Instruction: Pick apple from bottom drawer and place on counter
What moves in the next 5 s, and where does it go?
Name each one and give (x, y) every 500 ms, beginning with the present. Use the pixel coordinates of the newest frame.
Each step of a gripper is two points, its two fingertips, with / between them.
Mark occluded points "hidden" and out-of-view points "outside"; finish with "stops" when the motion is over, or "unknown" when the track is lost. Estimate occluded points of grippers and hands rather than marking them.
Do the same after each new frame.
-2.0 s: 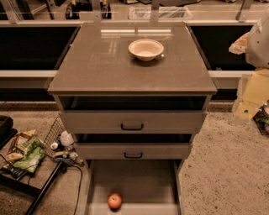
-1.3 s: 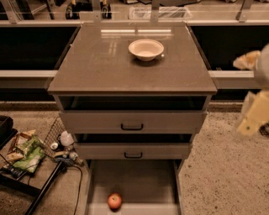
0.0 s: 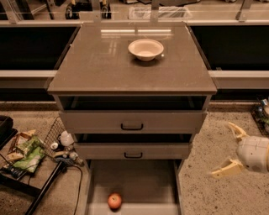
robot gripper with cream fingers: (208, 174)/(225, 123) (202, 176)/(217, 126) (186, 181)/(200, 132) (155, 193)/(167, 148) (138, 199)/(150, 157) (130, 203)/(141, 163) (124, 208)/(134, 170) (120, 210)/(129, 173) (116, 212)/(124, 176) (116, 213)/(120, 181) (112, 213)/(115, 189)

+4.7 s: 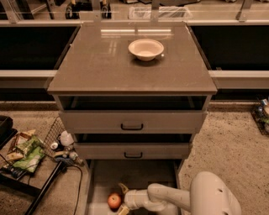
red apple: (114, 201) (113, 202) (118, 198) (125, 195) (130, 189) (136, 165) (131, 123) (117, 86) (103, 69) (87, 67) (82, 66)
robot gripper with cream fingers: (116, 213)/(119, 184) (110, 213)/(112, 191) (112, 207)/(116, 189) (119, 205)/(123, 186) (123, 200)/(127, 178) (128, 177)/(132, 153) (120, 134)/(128, 111) (105, 96)/(117, 75) (91, 76)/(105, 61) (75, 72)/(90, 59) (70, 71)/(85, 59)

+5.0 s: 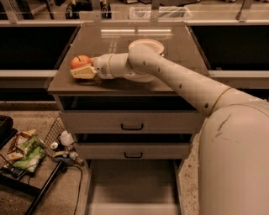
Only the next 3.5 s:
robot gripper with cream fingers: (70, 71)/(85, 59) (71, 71)/(85, 59) (71, 73)/(89, 57) (73, 73)/(96, 53) (82, 68)/(105, 47) (104, 64)/(128, 41) (126, 60)/(152, 36) (140, 57)/(167, 32)

